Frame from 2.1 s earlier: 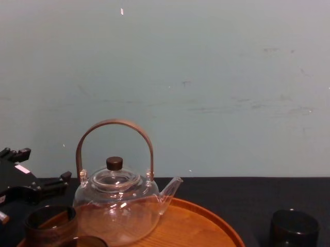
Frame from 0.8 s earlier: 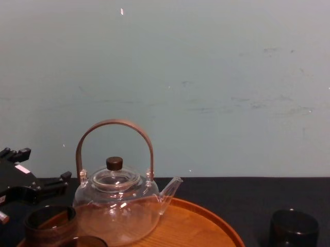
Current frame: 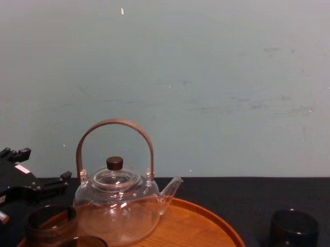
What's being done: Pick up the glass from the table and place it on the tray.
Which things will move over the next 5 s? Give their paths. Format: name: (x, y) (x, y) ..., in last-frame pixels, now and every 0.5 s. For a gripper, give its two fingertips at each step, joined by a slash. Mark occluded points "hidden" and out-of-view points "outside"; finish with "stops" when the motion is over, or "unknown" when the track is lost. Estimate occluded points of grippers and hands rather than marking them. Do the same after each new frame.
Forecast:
dark tinted glass: hidden hidden hidden (271, 246) (220, 244) (177, 245) (154, 246) (155, 246) hidden hidden hidden
right gripper: outside outside outside outside (199, 246)/(218, 238) (168, 246)/(187, 240) (144, 246)/(164, 243) (144, 246)/(164, 246) (143, 246)/(165, 246) (145, 246)/(168, 231) (181, 246)/(202, 227)

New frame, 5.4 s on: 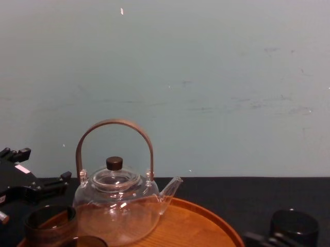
dark tinted glass: (294, 235) (294, 235) (294, 235) (294, 235) (293, 233) (292, 232) (292, 232) (292, 232) (292, 232) (292, 231) (285, 229)
right gripper: (227, 246)/(245, 238) (258, 245)/(278, 232) (290, 243)/(310, 227) (299, 239)/(329, 222) (287, 238)/(327, 222) (282, 237)/(318, 221) (274, 234)/(307, 218) (270, 233)/(302, 216) (271, 232)/(300, 216) (271, 231)/(299, 216) (264, 228)/(293, 213)

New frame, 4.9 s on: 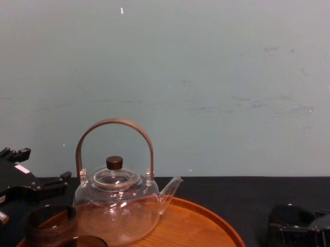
dark tinted glass: (291, 231) (262, 219) (217, 214) (200, 219) (191, 225) (182, 232) (185, 234) (186, 236) (185, 238) stops
right gripper: (270, 231)/(298, 216) (241, 216)/(271, 201) (196, 214)/(226, 194) (179, 221)/(209, 199) (170, 230)/(200, 206) (160, 239)/(190, 214) (164, 240)/(194, 216) (164, 234)/(195, 208) (164, 225)/(195, 198) (184, 218)/(214, 191) (236, 212)/(262, 188)

